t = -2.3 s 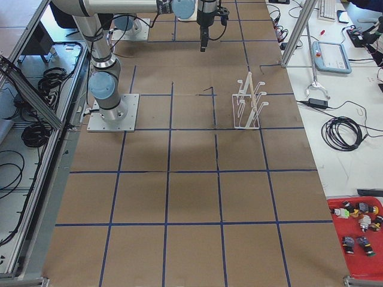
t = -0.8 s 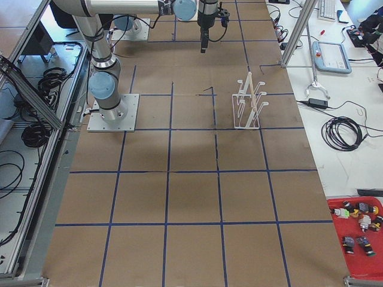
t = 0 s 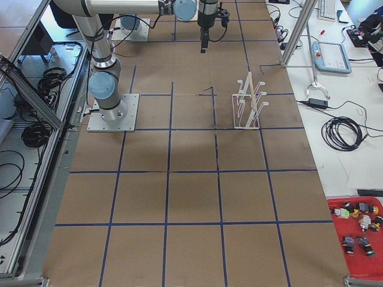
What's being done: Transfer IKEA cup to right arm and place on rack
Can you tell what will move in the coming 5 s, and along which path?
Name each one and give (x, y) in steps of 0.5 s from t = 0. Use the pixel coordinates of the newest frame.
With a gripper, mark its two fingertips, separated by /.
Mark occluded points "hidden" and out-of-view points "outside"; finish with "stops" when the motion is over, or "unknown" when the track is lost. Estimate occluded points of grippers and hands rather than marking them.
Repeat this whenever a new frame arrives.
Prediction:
robot's left gripper: outside outside outside outside/(203, 6) (205, 6)/(205, 13) (204, 9)/(205, 15) (202, 11)/(203, 17) (200, 13)/(201, 15) (203, 7)/(203, 7) outside outside
robot's right gripper: (203, 41)/(203, 53) (203, 41)/(203, 53) (202, 41)/(203, 53) (203, 41)/(203, 53) (203, 41)/(203, 52) (203, 41)/(203, 52) (203, 41)/(203, 53) (204, 41)/(204, 53) (215, 34)/(213, 47) (225, 28)/(222, 43) (228, 22)/(223, 39)

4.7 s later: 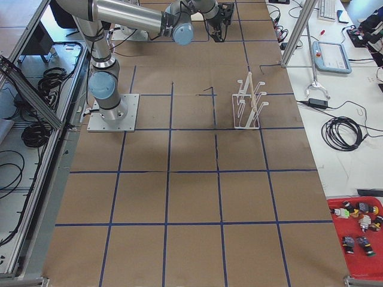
white cup: hidden hidden hidden hidden (232, 2) (227, 9) (222, 16) stops
robot's left gripper: outside outside outside outside (224, 2)/(223, 2) (216, 12)/(216, 12) (214, 14)/(214, 14) stops
robot's right gripper: (227, 26)/(223, 42) (227, 20)/(222, 37) (224, 17)/(216, 33) (223, 21)/(215, 36) (227, 19)/(219, 34) (225, 13)/(216, 27) (226, 11)/(217, 25) (226, 10)/(217, 24) (228, 9)/(219, 23) stops

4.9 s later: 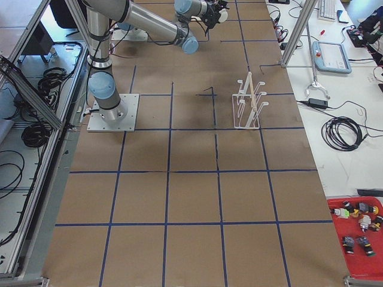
white cup: (222, 16) (222, 16) (222, 16) (222, 16) (222, 16) (232, 22) (247, 35) (257, 46) (266, 56) (269, 66) (265, 75)
robot's left gripper: (213, 14)/(213, 14) (213, 14)/(213, 14) (214, 14)/(213, 14) (218, 11)/(207, 12) (221, 3)/(210, 6) outside/(218, 1) outside/(224, 2) outside/(220, 0) outside outside outside
robot's right gripper: (229, 10)/(220, 23) (228, 11)/(221, 21) (228, 11)/(221, 21) (228, 11)/(221, 21) (228, 12)/(222, 21) (238, 17)/(232, 27) (253, 31)/(248, 43) (263, 46)/(260, 59) (276, 51)/(277, 63) (277, 60)/(278, 70) (274, 68)/(275, 78)

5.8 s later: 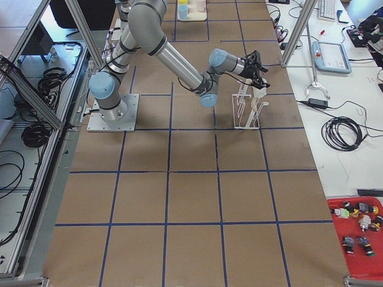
light blue cup: (183, 12) (183, 12) (183, 12) (183, 10) (185, 7) (187, 3) hidden hidden hidden hidden hidden
robot's left gripper: outside (185, 1)/(185, 7) (184, 8)/(184, 15) (183, 10)/(183, 16) (183, 13)/(183, 16) (187, 6)/(187, 7) outside outside outside outside outside
robot's right gripper: (268, 72)/(270, 86) (270, 67)/(272, 81) (269, 44)/(272, 58) (256, 23)/(258, 40) (243, 13)/(241, 32) (237, 11)/(233, 29) (236, 11)/(230, 28) (237, 11)/(231, 28) (239, 14)/(232, 29) (237, 12)/(229, 27) (235, 13)/(227, 27)

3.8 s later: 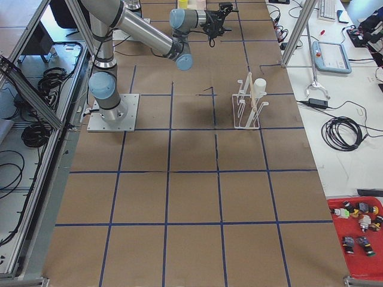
light blue cup: hidden hidden hidden (231, 7) (229, 10) (227, 12) (226, 15) stops
robot's left gripper: outside outside outside (224, 7)/(223, 7) (221, 11)/(220, 11) (219, 13)/(219, 13) stops
robot's right gripper: (238, 13)/(232, 29) (238, 14)/(231, 29) (236, 12)/(228, 27) (233, 14)/(224, 28) (231, 16)/(221, 28) (228, 11)/(217, 23) (231, 9)/(220, 21) stops

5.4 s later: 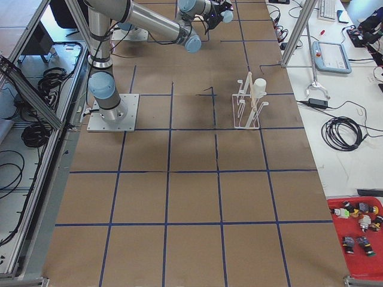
light blue cup: (226, 16) (226, 16) (226, 16) (232, 21) (241, 28) (253, 40) (268, 59) (279, 81) (275, 90) (271, 95) (269, 97)
robot's left gripper: (219, 13)/(218, 13) (220, 12)/(218, 13) (224, 10)/(214, 12) outside/(217, 2) outside/(226, 0) outside outside/(226, 3) outside outside stops
robot's right gripper: (232, 11)/(224, 20) (232, 11)/(224, 20) (232, 11)/(224, 19) (233, 11)/(225, 20) (243, 20)/(236, 30) (257, 34)/(253, 48) (273, 56)/(273, 68) (283, 77)/(287, 88) (278, 87)/(281, 97) (272, 91)/(275, 101) (271, 92)/(274, 103)

